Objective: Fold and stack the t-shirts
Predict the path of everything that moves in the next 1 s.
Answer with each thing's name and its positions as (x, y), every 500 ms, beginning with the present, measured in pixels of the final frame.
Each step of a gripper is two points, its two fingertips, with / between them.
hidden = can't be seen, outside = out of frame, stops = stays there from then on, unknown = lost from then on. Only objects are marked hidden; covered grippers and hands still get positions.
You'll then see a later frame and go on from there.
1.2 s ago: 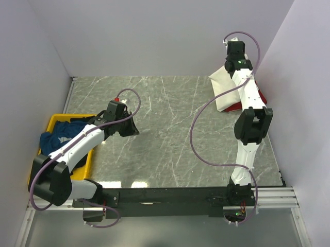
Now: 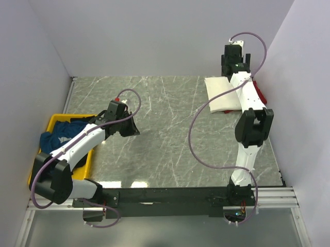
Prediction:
robot's left gripper: (139, 133)/(139, 133) (136, 129)/(136, 129) (132, 132)/(132, 132)
robot's right gripper: (230, 72)/(246, 71) (189, 97)/(204, 99) (180, 120)/(194, 121)

